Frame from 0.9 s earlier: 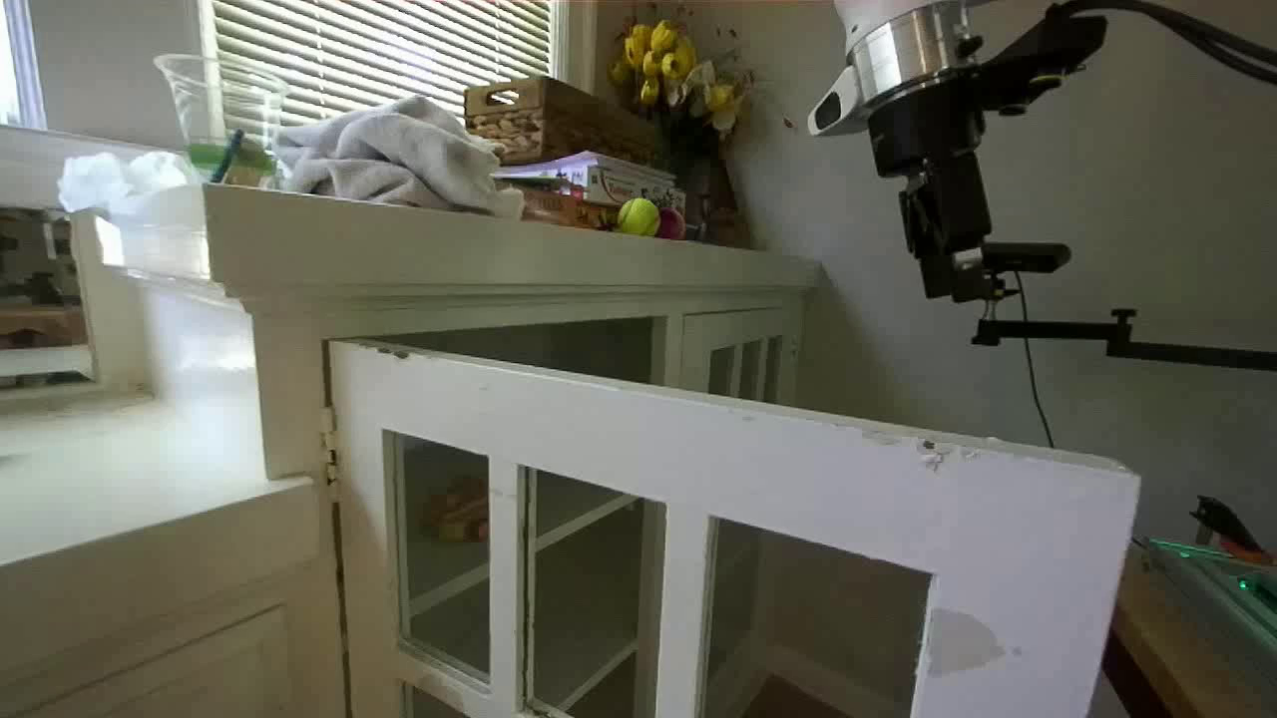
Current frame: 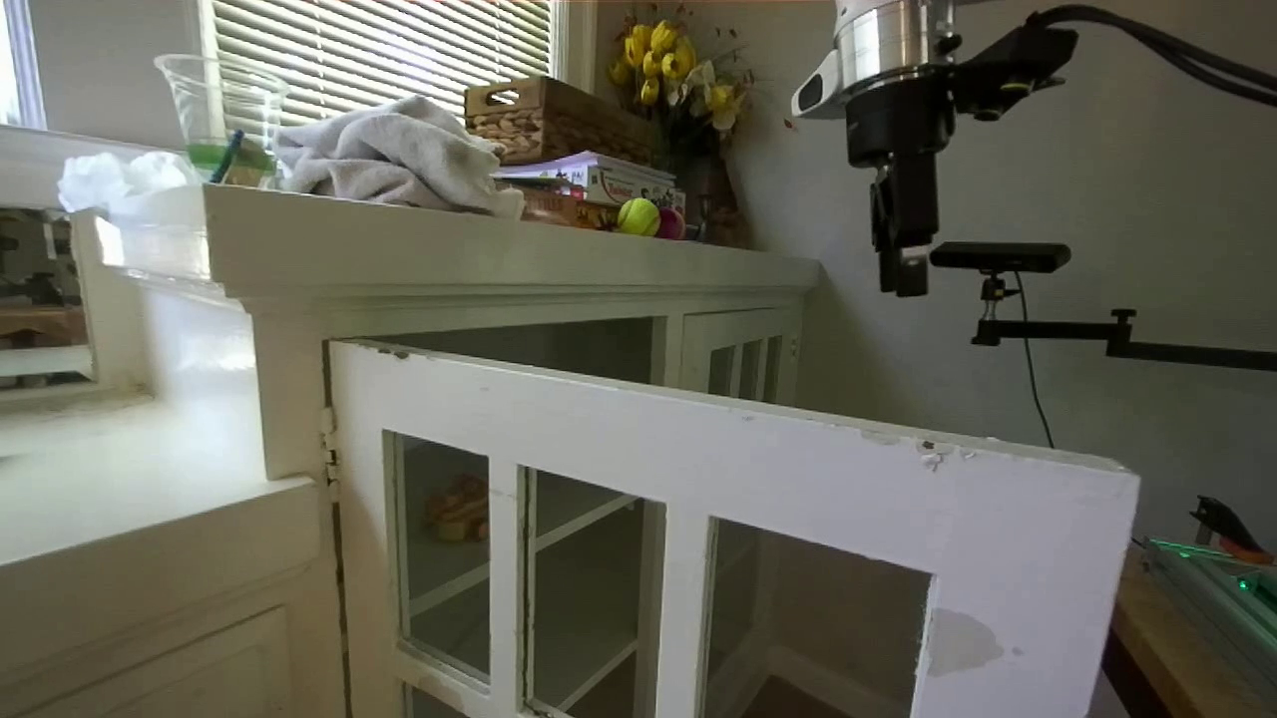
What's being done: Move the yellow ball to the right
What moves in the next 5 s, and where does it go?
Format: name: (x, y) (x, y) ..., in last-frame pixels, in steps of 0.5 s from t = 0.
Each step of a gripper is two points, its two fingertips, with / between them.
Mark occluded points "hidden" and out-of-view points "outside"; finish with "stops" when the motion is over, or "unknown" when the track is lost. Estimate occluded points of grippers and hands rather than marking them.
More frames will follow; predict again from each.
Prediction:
yellow tennis ball: (638, 219) (638, 219) (638, 219) (638, 219) (638, 219) (638, 219) (638, 219) (640, 219) (644, 211) (651, 182) (671, 157)
gripper: (896, 292)/(912, 298) (779, 275)/(760, 280) (712, 220)/(667, 214) (673, 189)/(617, 181) (666, 194)/(609, 188) (671, 206)/(615, 201) (672, 213)/(617, 210) (672, 219)/(618, 217) (659, 224)/(621, 222) (654, 202)/(615, 198) (692, 160)/(653, 153)

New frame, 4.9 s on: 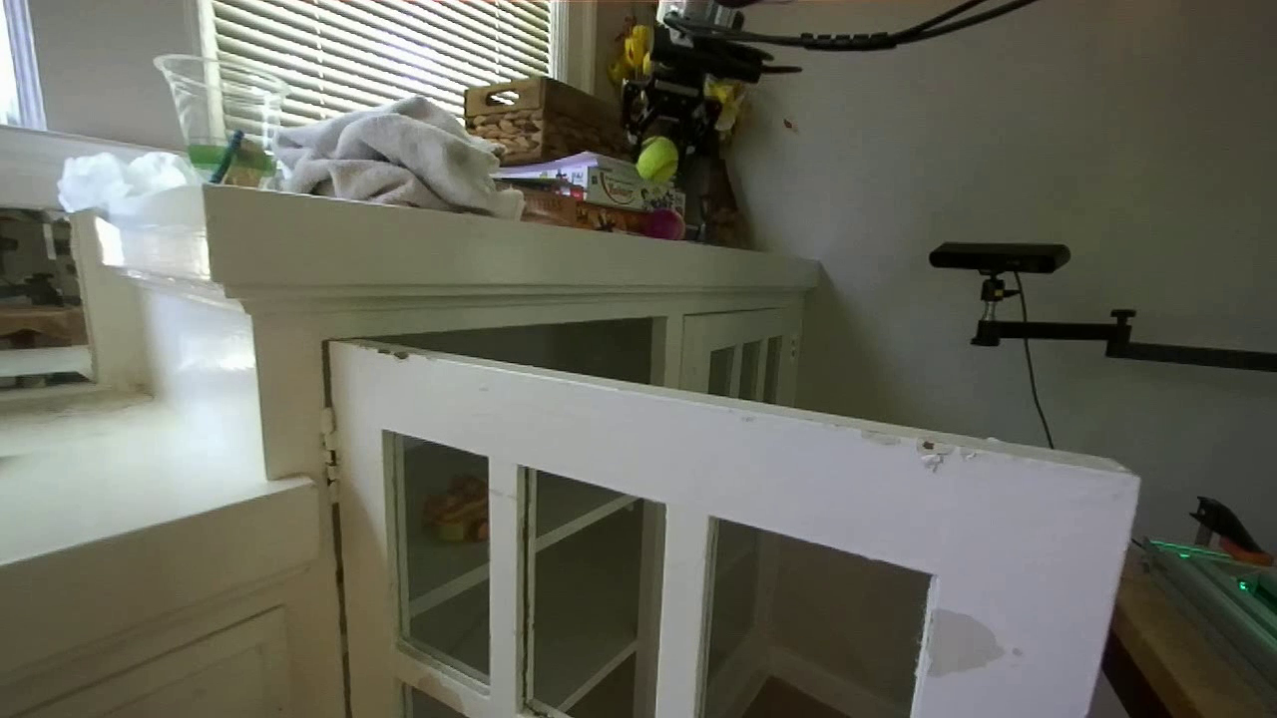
yellow tennis ball: (657, 160) (707, 150) (724, 152) (718, 160) (712, 169) stops
gripper: (676, 166)/(637, 160) (728, 156)/(691, 149) (744, 157)/(708, 150) (735, 159)/(700, 151) (729, 175)/(695, 168) (724, 184)/(690, 176) (729, 180)/(681, 169) (731, 162)/(679, 153) (756, 145)/(703, 141) (784, 141)/(734, 135) (784, 141)/(734, 135)

